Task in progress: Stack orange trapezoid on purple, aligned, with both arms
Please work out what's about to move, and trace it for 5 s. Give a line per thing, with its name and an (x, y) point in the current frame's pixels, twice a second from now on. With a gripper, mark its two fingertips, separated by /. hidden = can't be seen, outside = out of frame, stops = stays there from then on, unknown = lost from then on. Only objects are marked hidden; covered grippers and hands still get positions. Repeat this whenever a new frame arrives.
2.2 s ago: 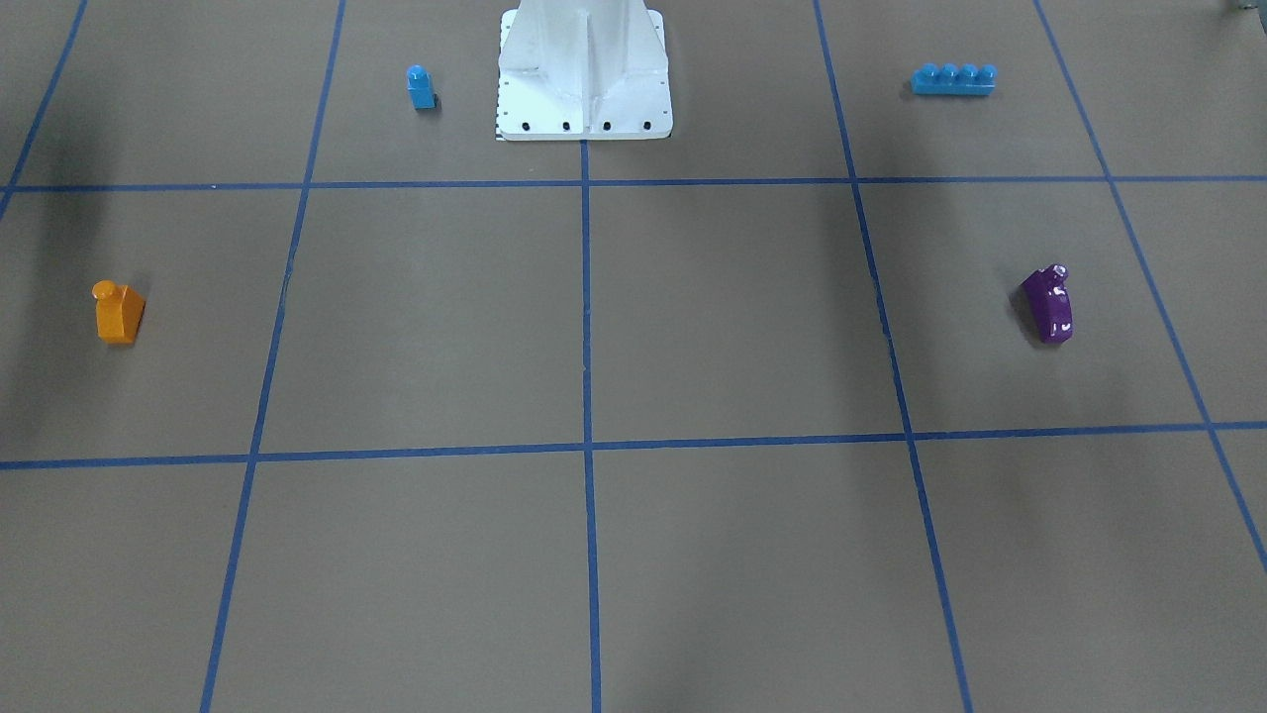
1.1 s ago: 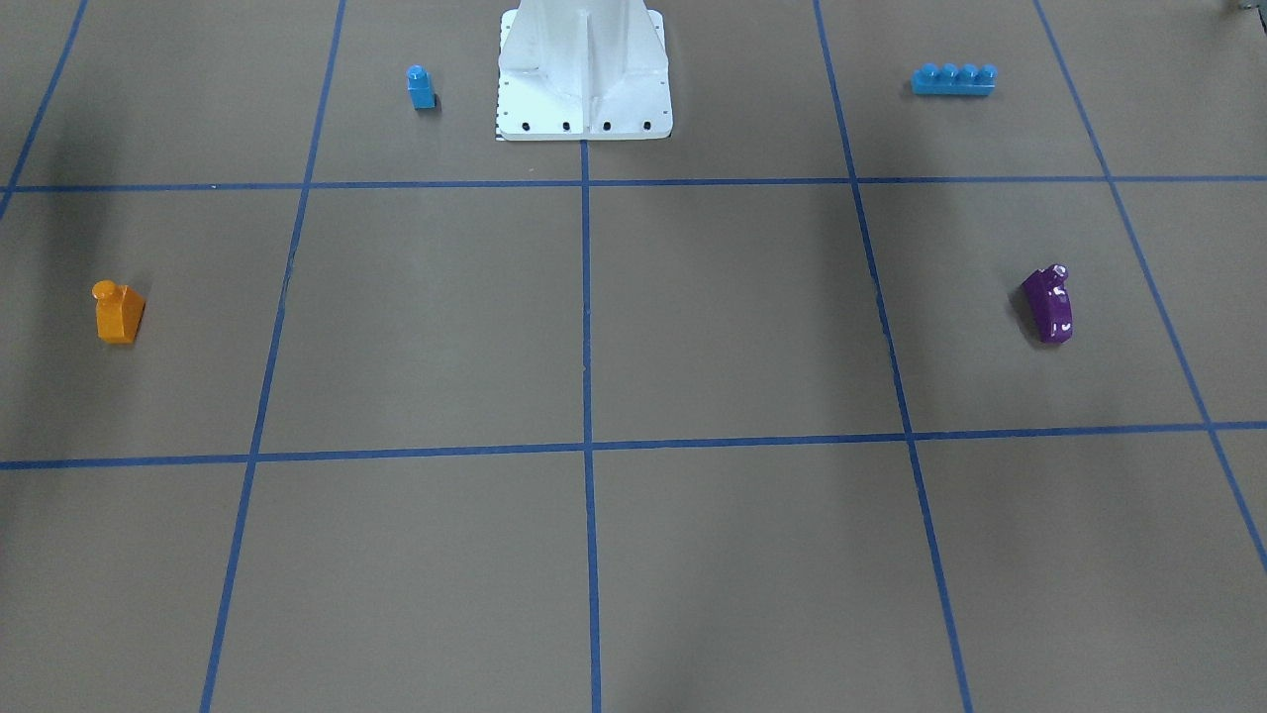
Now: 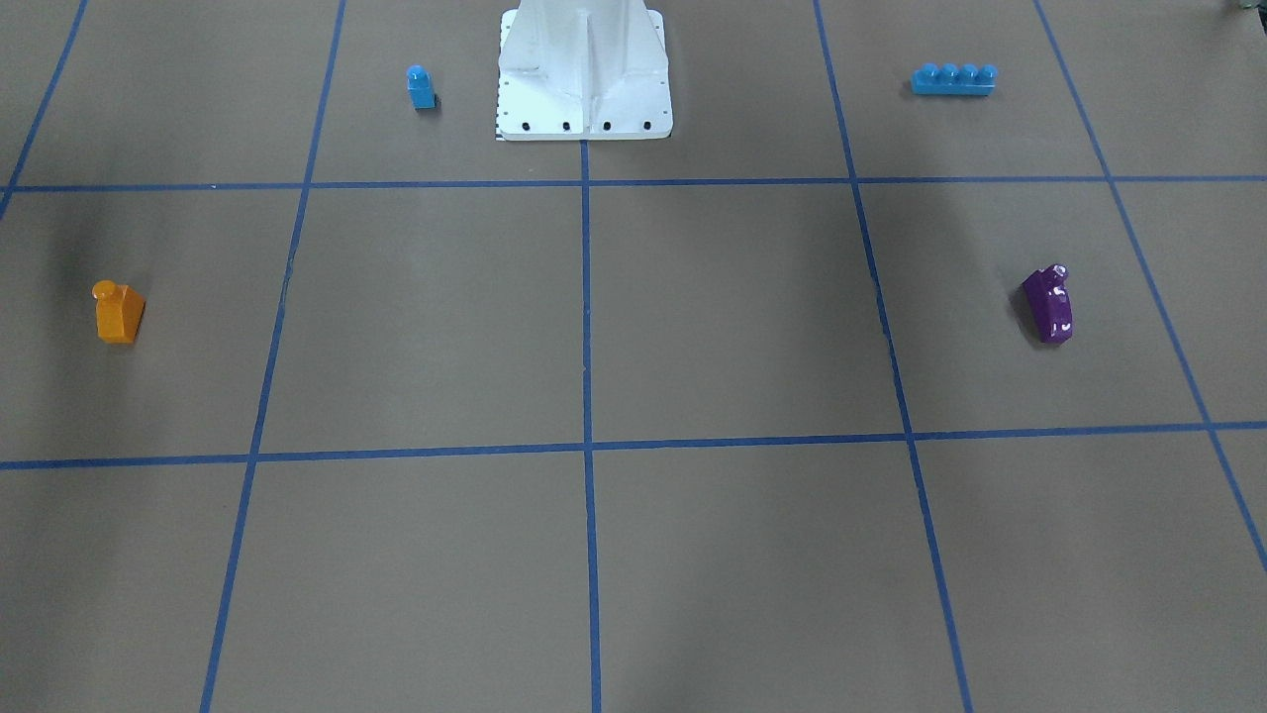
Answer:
purple trapezoid block: (1049, 303) (1049, 303) (1049, 303) (1049, 303) (1049, 303) (1037, 298) (1016, 289) (995, 281) (839, 286) (656, 294) (618, 298)
robot's left gripper: outside outside/(1204, 244) (1187, 299)/(1119, 284) (1118, 314)/(1053, 305) (1092, 313)/(1028, 305) (1076, 308)/(1036, 303) (1060, 295)/(1035, 291) (1001, 279)/(975, 275) (808, 283)/(782, 279) (666, 291)/(640, 288) (613, 309)/(587, 308)
robot's right gripper: outside (12, 337)/outside (35, 334)/outside stops

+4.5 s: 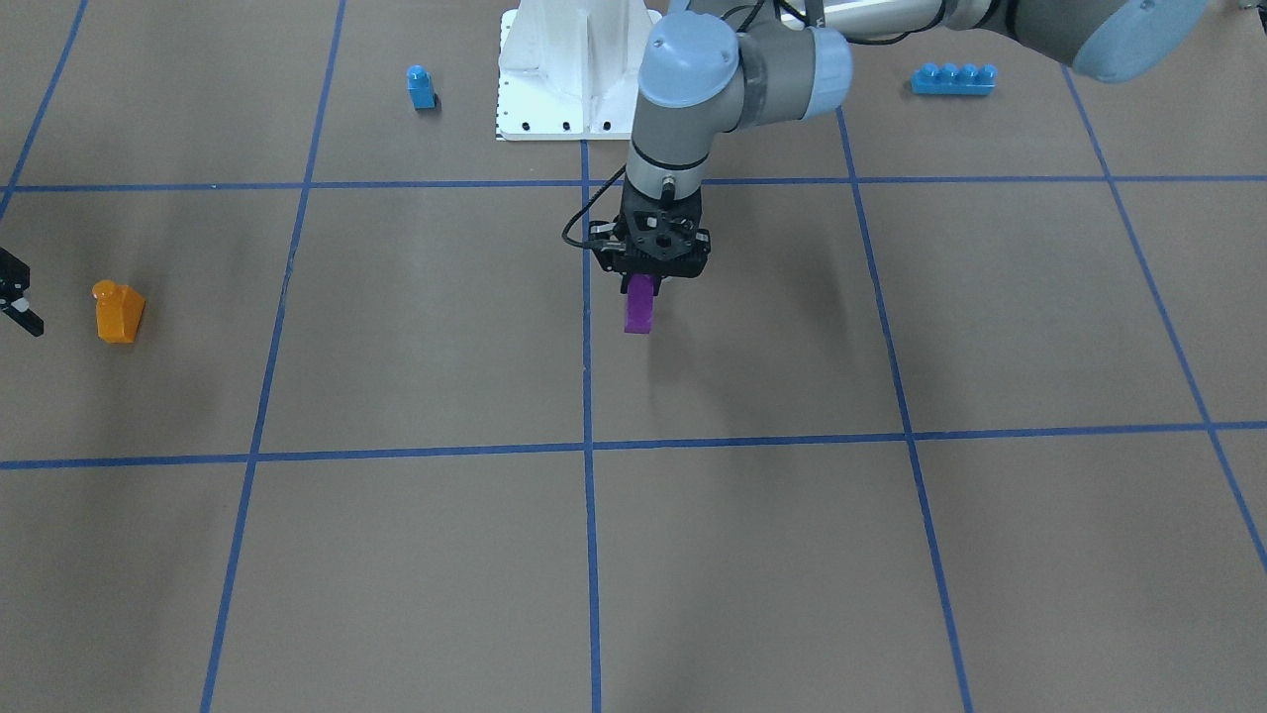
purple trapezoid block: (639, 295) (616, 299) (593, 302) (591, 303) (593, 306) (591, 304) stops
robot's left gripper: (656, 293)/(630, 291) (611, 309)/(586, 308) (601, 304)/(576, 304) (602, 305)/(578, 305) (605, 307)/(580, 307) (603, 306)/(579, 306) (599, 302)/(575, 301) (607, 301)/(557, 299) (612, 283)/(542, 279) (724, 244)/(644, 230) (953, 265)/(866, 244)
robot's right gripper: (35, 338)/outside (34, 338)/outside (35, 338)/outside (35, 338)/outside (35, 337)/outside (35, 337)/outside (34, 338)/outside (34, 336)/outside (39, 326)/outside (98, 286)/(19, 321) (92, 269)/(16, 293)

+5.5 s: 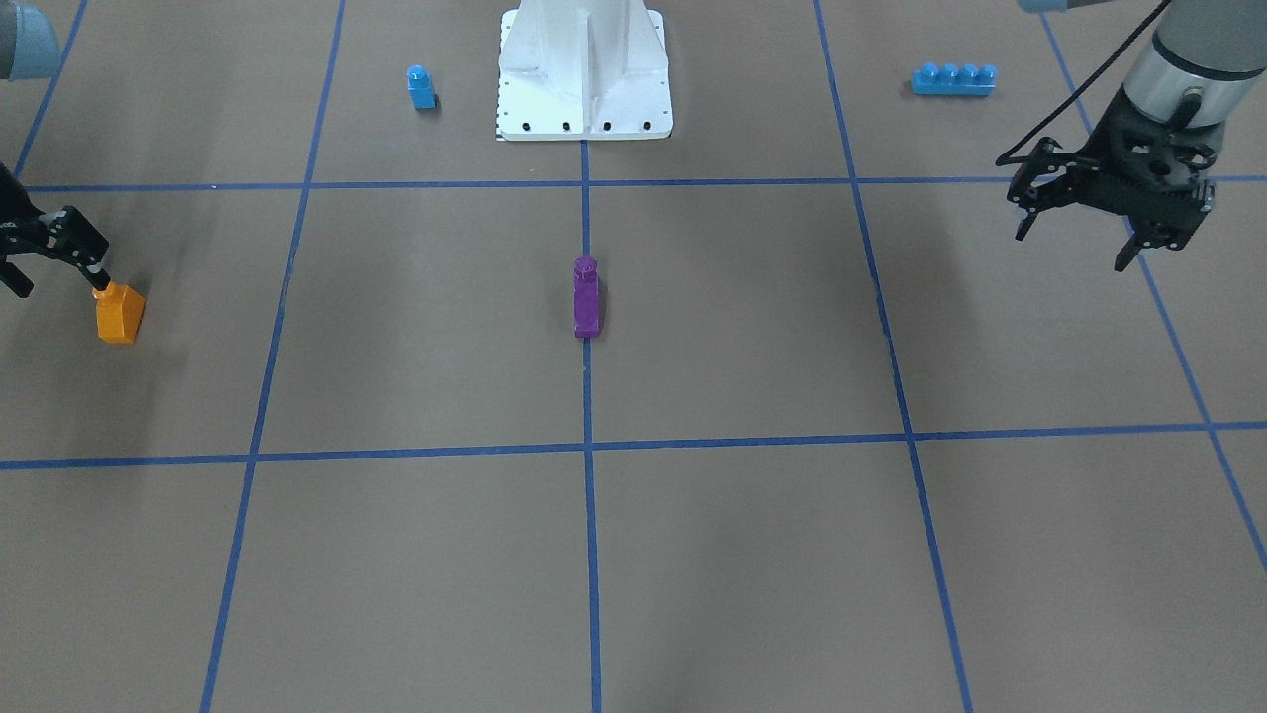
orange trapezoid block: (117, 313) (113, 314) (109, 315) (113, 313) (160, 314) (257, 321) (354, 328) (443, 307) (530, 284) (578, 271) (579, 270)
robot's left gripper: (1108, 266)/(1017, 238) (1147, 266)/(1058, 239) (1147, 266)/(1059, 240) (1147, 266)/(1058, 241) (1163, 265)/(1075, 243) outside/(1175, 245) outside outside outside stops
robot's right gripper: (103, 290)/(31, 297) (125, 303)/(55, 305) (122, 315)/(84, 317) (126, 315)/(99, 317) (147, 314)/(120, 317) (235, 340)/(207, 344) (372, 330)/(341, 335) (513, 291)/(485, 294) (595, 277)/(567, 276) stops

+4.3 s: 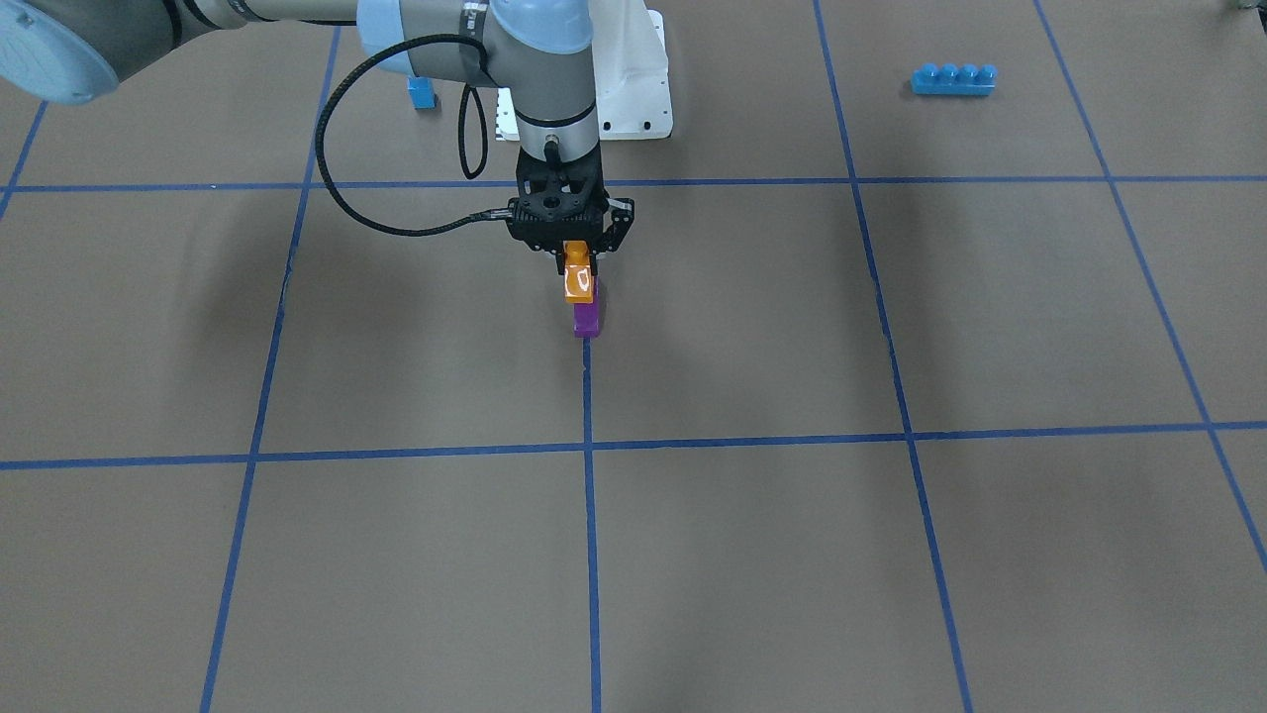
robot's right gripper: (600, 279)/(573, 278) (596, 280)/(570, 279) (596, 277)/(570, 276) (598, 275)/(572, 275) (594, 281)/(568, 281) (594, 285)/(569, 285) (605, 282)/(559, 283) (615, 274)/(543, 279) (526, 300)/(444, 313) (287, 345)/(192, 372) outside

